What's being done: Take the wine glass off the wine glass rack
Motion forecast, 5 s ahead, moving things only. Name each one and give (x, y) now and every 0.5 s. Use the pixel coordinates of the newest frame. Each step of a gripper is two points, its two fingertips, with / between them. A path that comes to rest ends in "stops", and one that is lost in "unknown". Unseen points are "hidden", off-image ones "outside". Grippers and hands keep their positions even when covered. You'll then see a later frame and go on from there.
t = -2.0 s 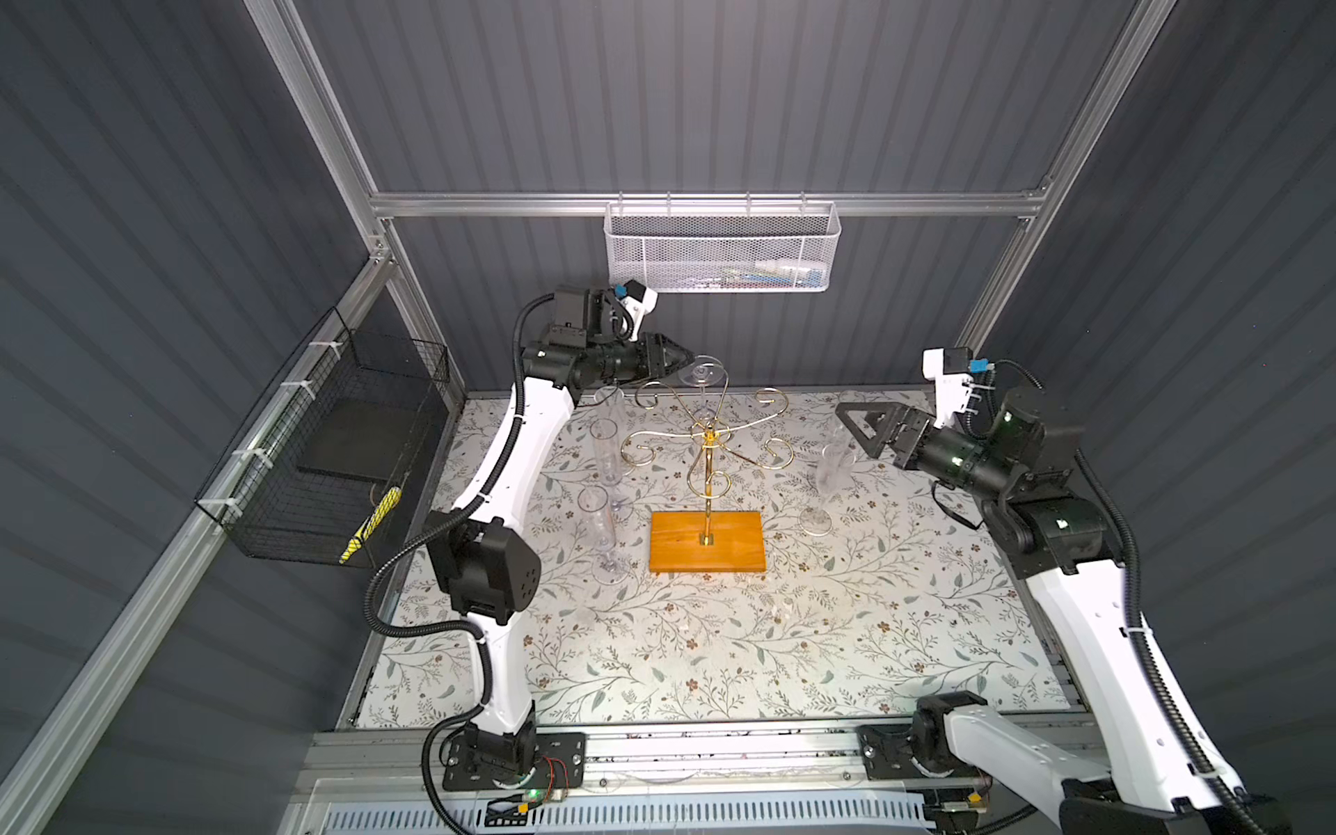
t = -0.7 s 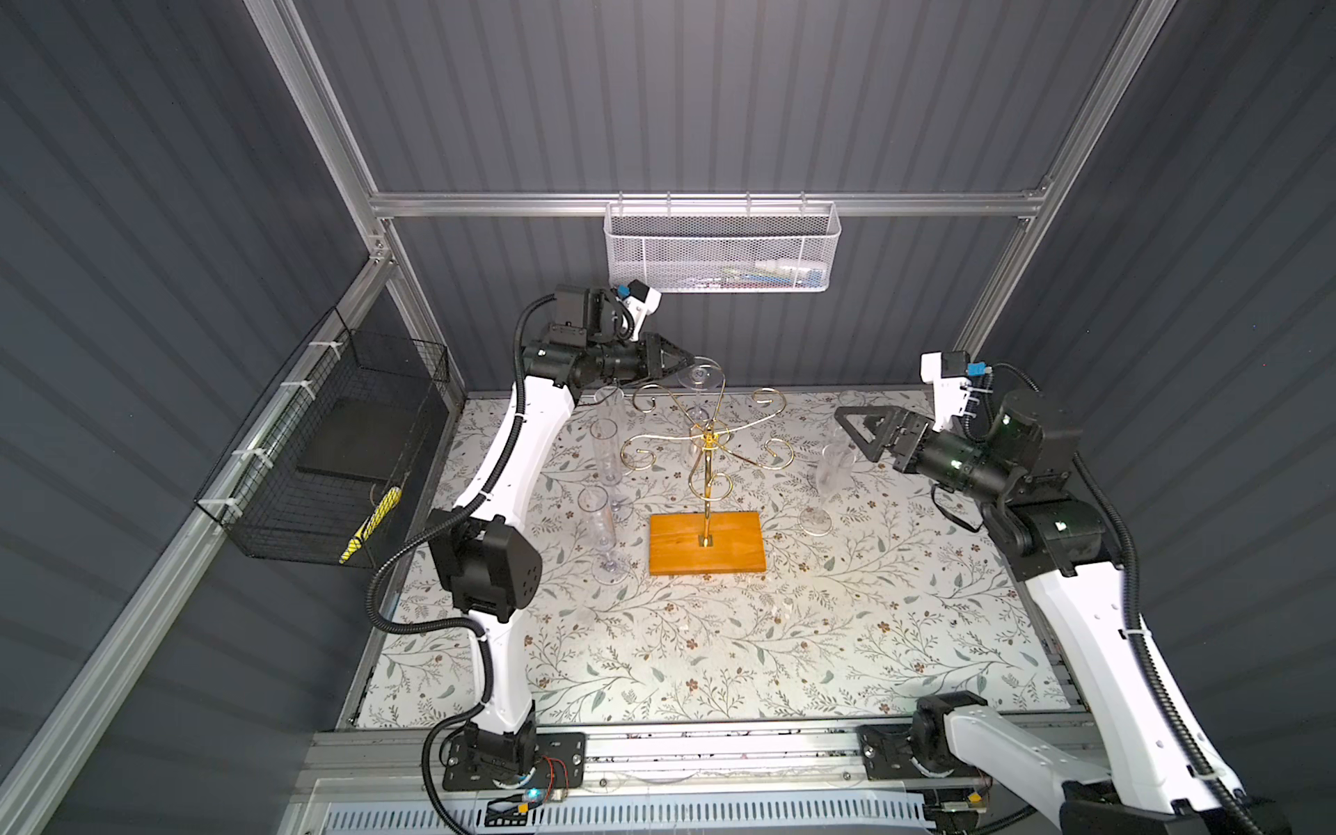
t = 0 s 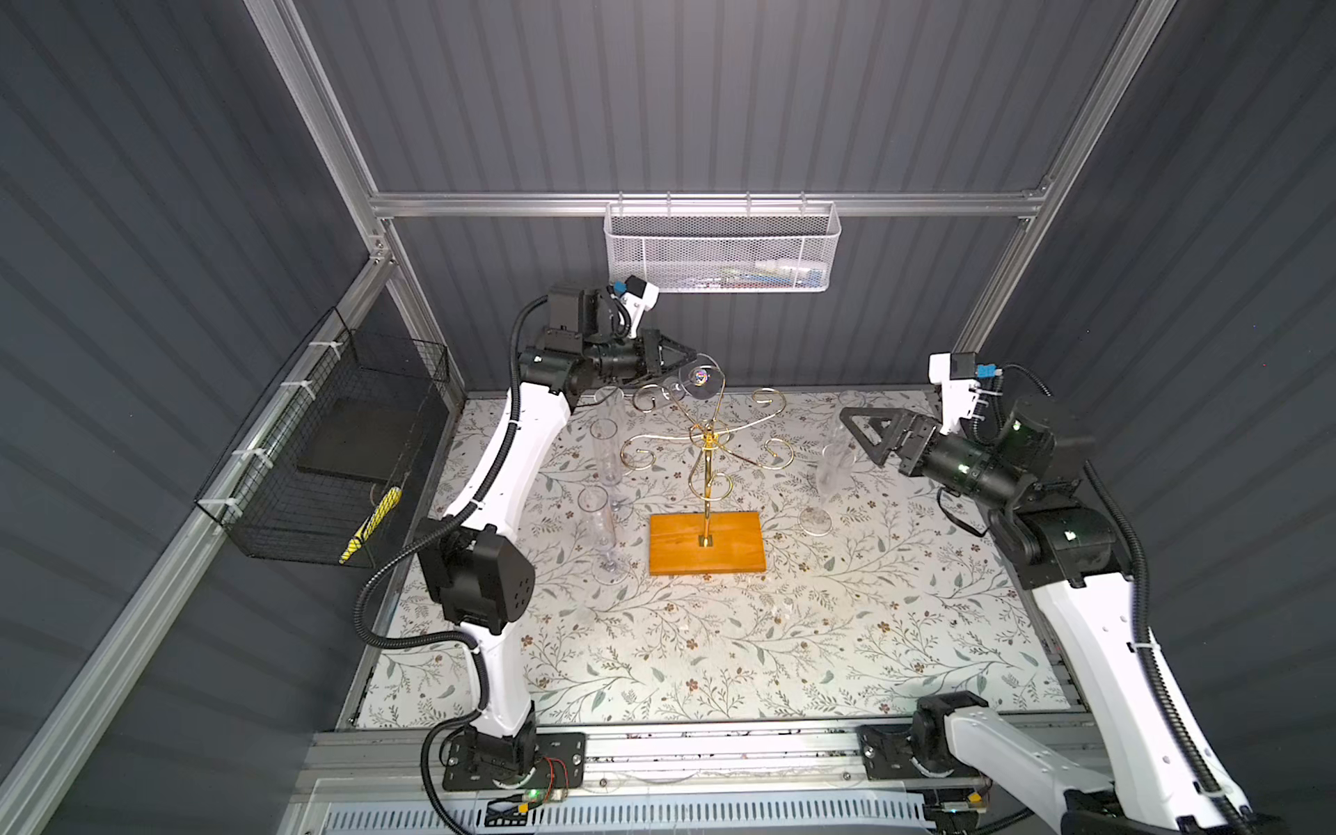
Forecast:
clear wine glass: (697, 403) (696, 398) (694, 392) (697, 390) (702, 389) (707, 390) (705, 392) (699, 390) (689, 386) (678, 382) (675, 371)
robot's left gripper: (692, 355)/(694, 354) (692, 354)/(694, 354) (694, 351)/(695, 349) (694, 346)/(695, 344) (699, 345)/(700, 343) (712, 347)/(713, 346) (709, 349)/(710, 348) (703, 350)/(704, 349) (696, 354)/(698, 352) (677, 342)/(678, 341) (662, 322)/(662, 320)

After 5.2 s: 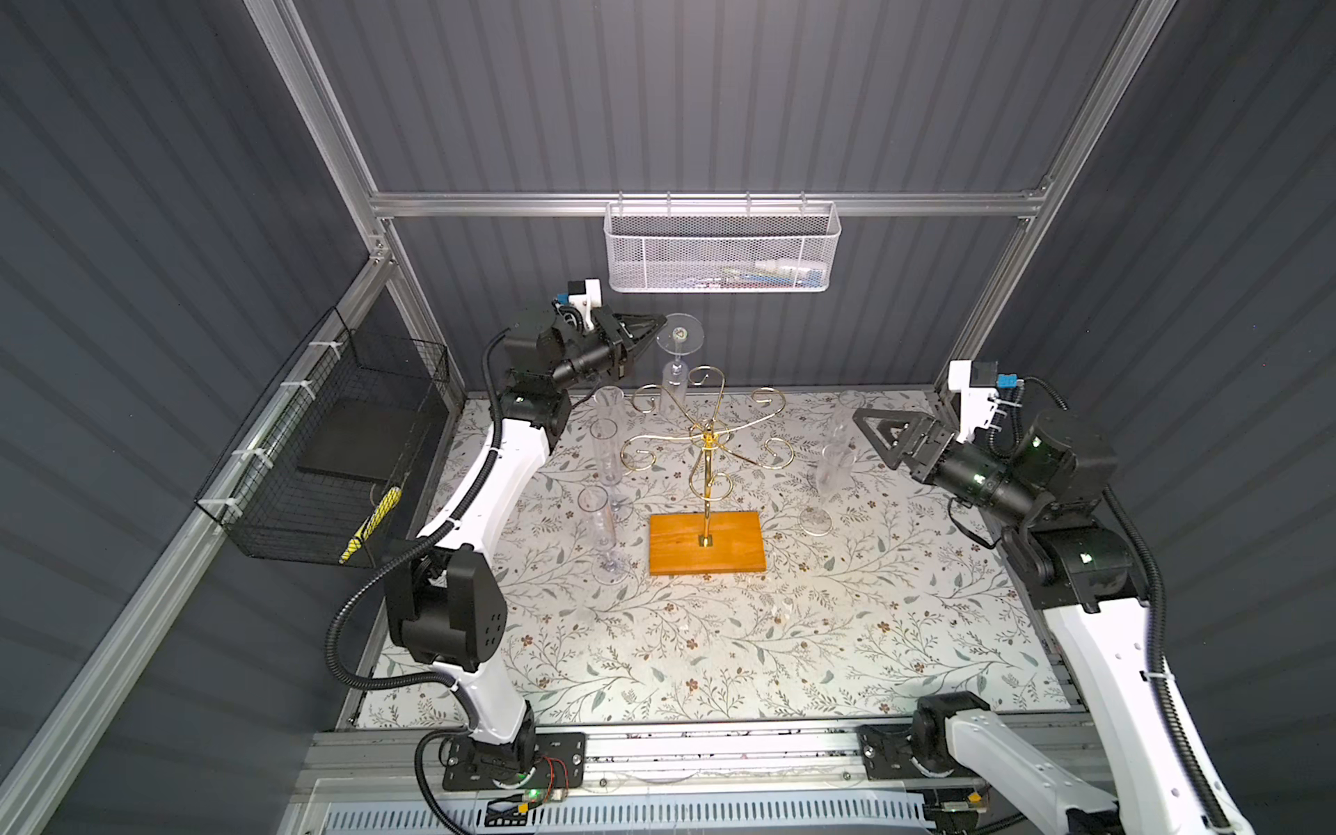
clear wine glass: (676, 365) (681, 340) (708, 324) (741, 317) (758, 313) (785, 343) (812, 372) (826, 391) (833, 403) (832, 407) (840, 415)
robot's left gripper: (663, 319)/(663, 317) (665, 284)/(665, 282) (702, 283)/(703, 281) (735, 298)/(735, 298) (762, 323)/(763, 324) (799, 374)/(800, 377) (822, 424)/(822, 428) (829, 449)/(830, 453) (833, 467)/(833, 471) (830, 475)/(830, 479) (810, 450)/(816, 490)
robot's right gripper: (857, 414)/(879, 424) (852, 383)/(864, 409) (847, 354)/(843, 388) (848, 346)/(835, 382) (838, 358)/(822, 394) (834, 367)/(815, 405) (836, 358)/(813, 396) (833, 357)/(810, 394) (828, 364)/(811, 391) (827, 368)/(813, 390) (829, 380)/(821, 398)

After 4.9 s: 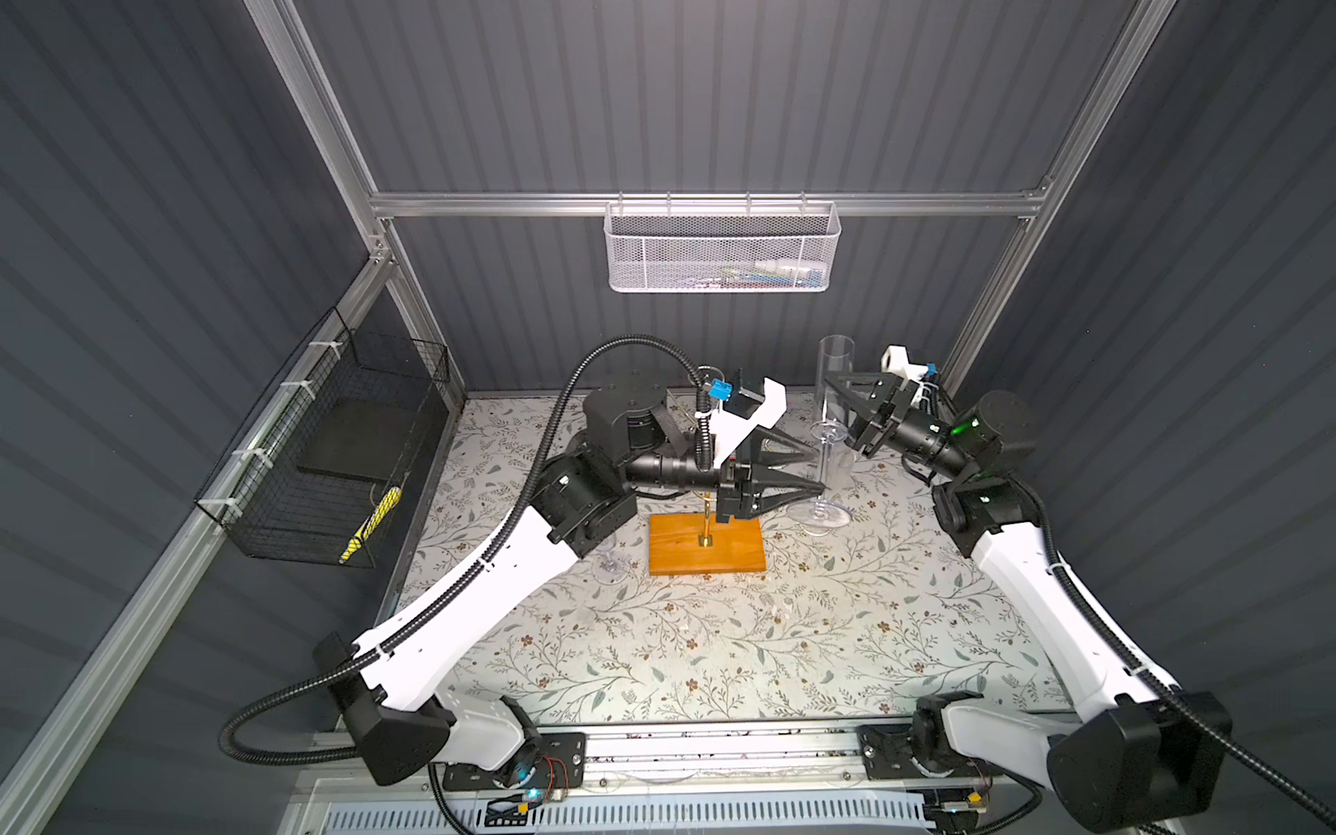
clear wine glass: (831, 413) (875, 424) (882, 471) (881, 513) (851, 531) (834, 541) stops
robot's left gripper: (818, 457)/(822, 490) (779, 436)/(795, 481) (745, 426)/(767, 470) (740, 440)/(762, 480) (735, 447)/(758, 487) (735, 463)/(757, 501) (737, 462)/(759, 498) (744, 464)/(765, 498) stops
robot's right gripper: (826, 377)/(816, 396) (868, 390)/(869, 400) (888, 472)/(907, 475) (866, 490)/(887, 491) (824, 509)/(849, 503) (814, 523)/(841, 517) (809, 517)/(836, 511) (815, 502)/(841, 498) (811, 501)/(837, 497) (813, 505)/(839, 500) (813, 512)/(843, 507)

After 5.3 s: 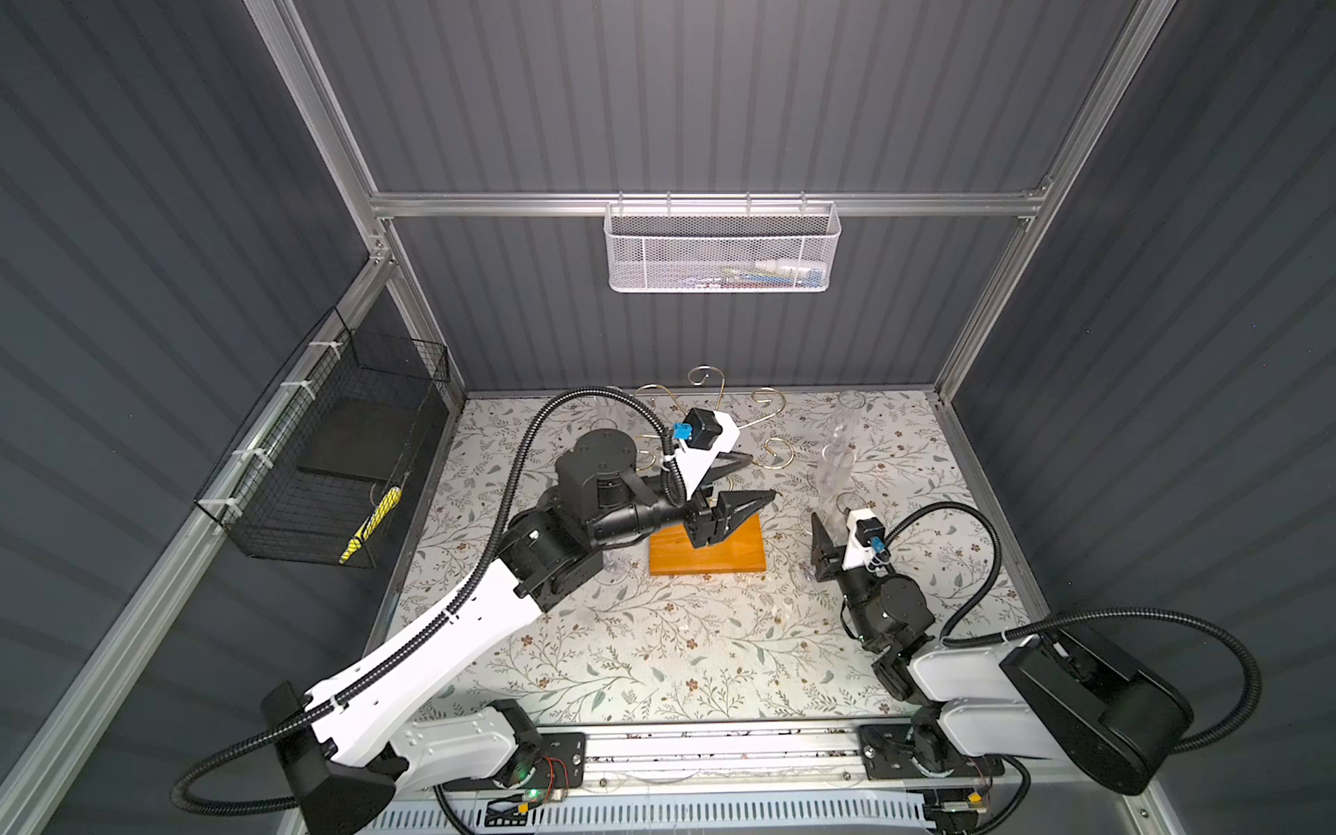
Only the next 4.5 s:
robot's left gripper: (754, 461)/(774, 495) (752, 463)/(773, 497) (745, 460)/(767, 495) (712, 443)/(741, 481) (611, 400)/(679, 448) (545, 403)/(621, 427) (473, 412)/(540, 411) (501, 504)/(554, 498) (524, 521)/(572, 519) (524, 505)/(573, 503)
robot's right gripper: (813, 515)/(845, 509) (802, 521)/(857, 510) (809, 520)/(865, 508) (833, 516)/(893, 500) (860, 464)/(934, 443) (914, 425)/(991, 427) (934, 469)/(997, 486) (897, 492)/(951, 505) (875, 498)/(926, 506) (875, 493)/(926, 501)

